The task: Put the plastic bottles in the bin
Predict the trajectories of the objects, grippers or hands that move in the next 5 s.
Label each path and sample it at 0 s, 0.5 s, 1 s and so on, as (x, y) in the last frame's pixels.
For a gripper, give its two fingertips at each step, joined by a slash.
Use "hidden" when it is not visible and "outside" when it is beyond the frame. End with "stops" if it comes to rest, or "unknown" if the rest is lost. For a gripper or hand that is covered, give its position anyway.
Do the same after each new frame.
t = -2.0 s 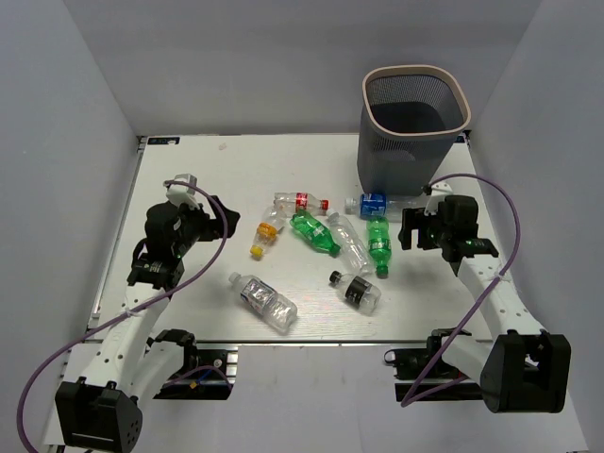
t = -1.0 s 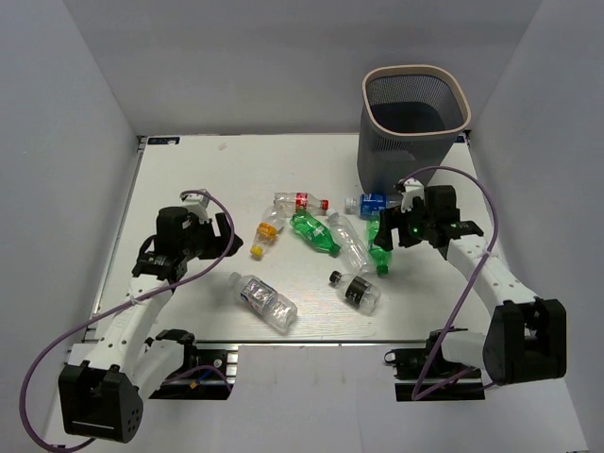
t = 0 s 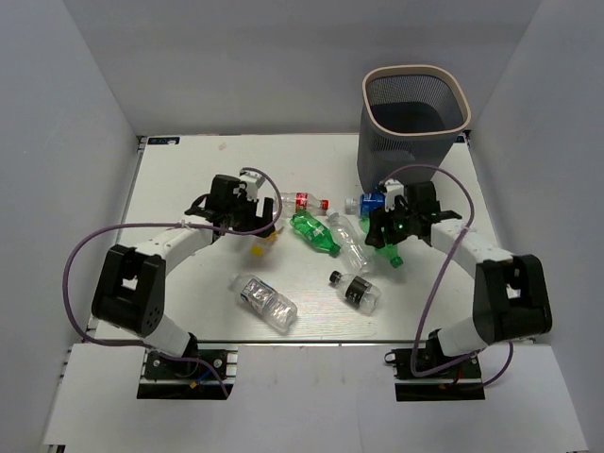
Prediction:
green bottle: (379, 242) (381, 126) (396, 105) (397, 154) (397, 154) (397, 154) (397, 154) (398, 152) (395, 153) stops
orange-label bottle: (270, 228) (270, 228) (268, 225) (265, 213) (286, 166) (339, 102) (374, 88) (399, 96) hidden hidden hidden
robot's left gripper: (248, 221)/(273, 228) (251, 225)/(276, 236) (248, 225)/(273, 235) (256, 229)/(271, 235) (274, 154)/(292, 162) (349, 102)/(364, 110) (383, 82)/(396, 86) (391, 94)/(414, 94) (369, 105)/(398, 109) (250, 189)/(284, 188) (234, 265)/(266, 254)
robot's right gripper: (366, 241)/(382, 234) (357, 117)/(372, 100) (384, 82)/(414, 78) (399, 93)/(418, 84) (376, 241)/(383, 225) (372, 264)/(381, 243) (373, 277)/(383, 255) (371, 280)/(383, 258) (368, 277)/(381, 255) (357, 287)/(366, 265) (356, 296)/(367, 273)

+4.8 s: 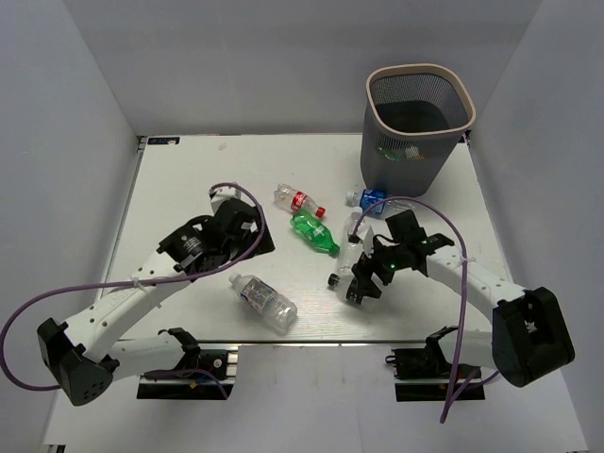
black-label bottle: (355, 291) (352, 288) (335, 233) (371, 116) hidden hidden hidden hidden hidden hidden hidden
large clear bottle with pale label: (265, 301) (265, 301) (265, 301) (265, 301) (265, 301) (264, 302) (266, 268) (293, 193) (330, 128) (364, 95) (382, 86)
robot's left gripper: (238, 250)/(270, 241) (234, 286)/(264, 273) (240, 296)/(268, 278) (242, 301)/(269, 282) (246, 301)/(272, 283) (248, 300)/(272, 286) (250, 276)/(271, 266) (278, 179)/(302, 174) (318, 110)/(344, 110) (354, 78)/(378, 77) (374, 71)/(392, 66)
robot's right gripper: (356, 292)/(366, 270) (356, 299)/(362, 284) (338, 255)/(338, 236) (363, 110)/(382, 100) (400, 94)/(433, 86) (378, 132)/(401, 116) (350, 202)/(352, 194) (355, 257)/(356, 253) (363, 265)/(366, 260) (372, 276)/(375, 270) (374, 283)/(378, 276)

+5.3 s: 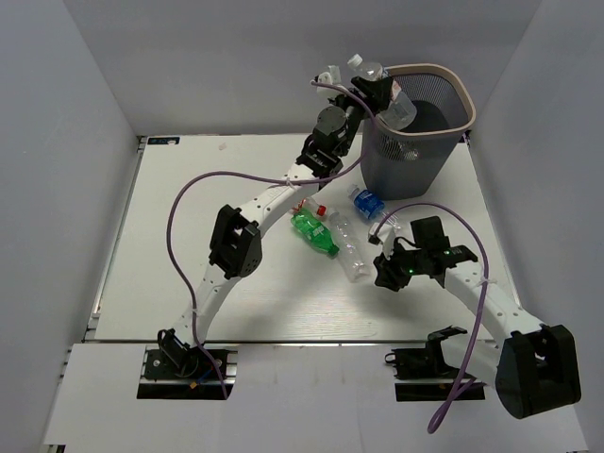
large clear bottle with pale label: (385, 93) (407, 141) hidden hidden hidden hidden hidden hidden hidden hidden hidden
clear unlabelled bottle: (347, 245) (347, 245) (348, 242) (356, 234) (353, 218) (353, 127) (402, 78) (405, 140) (406, 147) stops
green bottle: (314, 232) (314, 232) (314, 232) (314, 232) (315, 232) (315, 233) (315, 233) (315, 233) (305, 244) (325, 188) (382, 111)
robot's left gripper: (369, 84)/(390, 77) (363, 81)/(390, 73) (268, 142)/(303, 142) (255, 227)/(286, 224) (275, 240)/(304, 233) (289, 239)/(316, 227) (294, 242)/(320, 229) (299, 236)/(325, 223) (301, 240)/(318, 232) (312, 189)/(332, 184) (375, 94)/(395, 90)
robot's right gripper: (375, 283)/(381, 273) (371, 280)/(384, 263) (349, 248)/(364, 239) (349, 243)/(367, 236) (357, 243)/(359, 242) (354, 146)/(364, 136) (390, 95)/(420, 87) (396, 127)/(428, 117) (392, 181)/(405, 173) (385, 244)/(407, 228) (390, 241)/(412, 225)

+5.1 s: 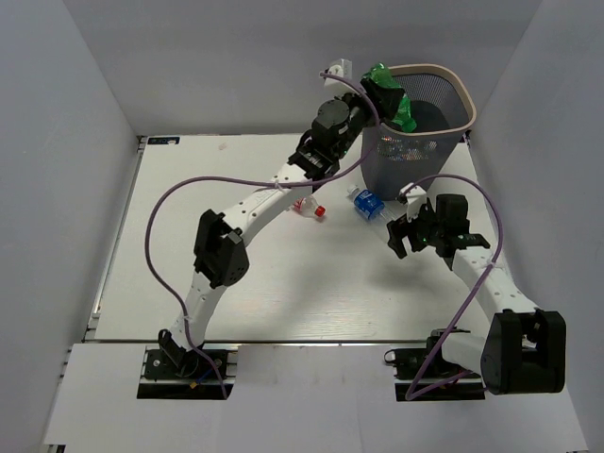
green bottle: (392, 97) (394, 108) (393, 138) (392, 144) stops
blue-label bottle: (377, 213) (377, 213) (374, 208) (372, 203) (372, 203) (372, 202) (369, 206) (365, 195) (380, 129) (397, 90) (400, 119)
red-label bottle: (301, 200) (301, 200) (301, 200) (301, 200) (301, 200) (301, 200) (301, 200) (301, 200) hidden hidden (288, 211)
robot's left gripper: (381, 93)/(400, 89) (371, 94)/(399, 87) (337, 108)/(370, 104) (276, 184)/(308, 178) (274, 195)/(306, 189) (273, 204)/(304, 198) (275, 208)/(306, 202) (284, 214)/(312, 203) (259, 220)/(285, 203) (262, 180)/(292, 181) (268, 176)/(294, 187)
robot's right gripper: (389, 243)/(412, 227) (388, 247)/(411, 233) (384, 240)/(406, 227) (385, 227)/(406, 211) (386, 220)/(404, 198) (382, 217)/(397, 196) (385, 225)/(395, 208) (380, 237)/(386, 220) (381, 178)/(395, 158) (405, 84)/(431, 72) (407, 111)/(437, 101)

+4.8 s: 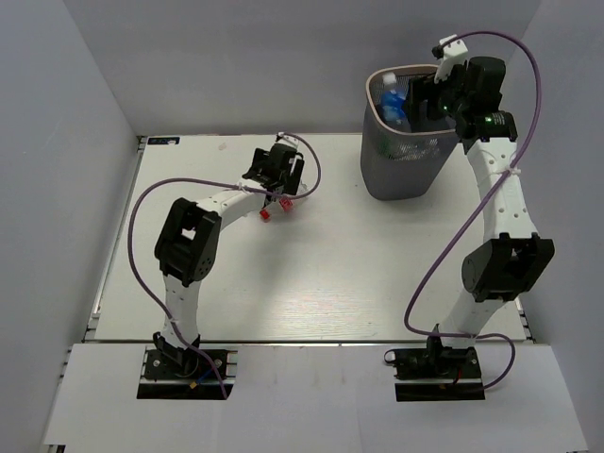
blue-label bottle: (396, 111) (404, 129) (405, 132) stops
red-label bottle: (285, 203) (292, 223) (288, 242) (288, 245) (286, 247) (287, 238) (318, 160) (375, 78) (389, 90) (387, 83) (396, 103)
robot's left gripper: (260, 175)/(287, 183) (276, 183)/(300, 196) (268, 189)/(297, 175) (272, 242)/(293, 218) (276, 255)/(297, 233) (280, 258)/(295, 246) (322, 158)/(340, 149) (379, 89)/(395, 86) (392, 94)/(405, 91) (391, 87)/(405, 82) (383, 97)/(406, 89)
robot's right gripper: (404, 105)/(434, 93) (416, 118)/(447, 109) (410, 142)/(439, 129) (401, 163)/(427, 148) (395, 181)/(419, 161) (387, 201)/(403, 178) (388, 253)/(388, 253) (391, 265)/(392, 264) (391, 271)/(392, 270) stops

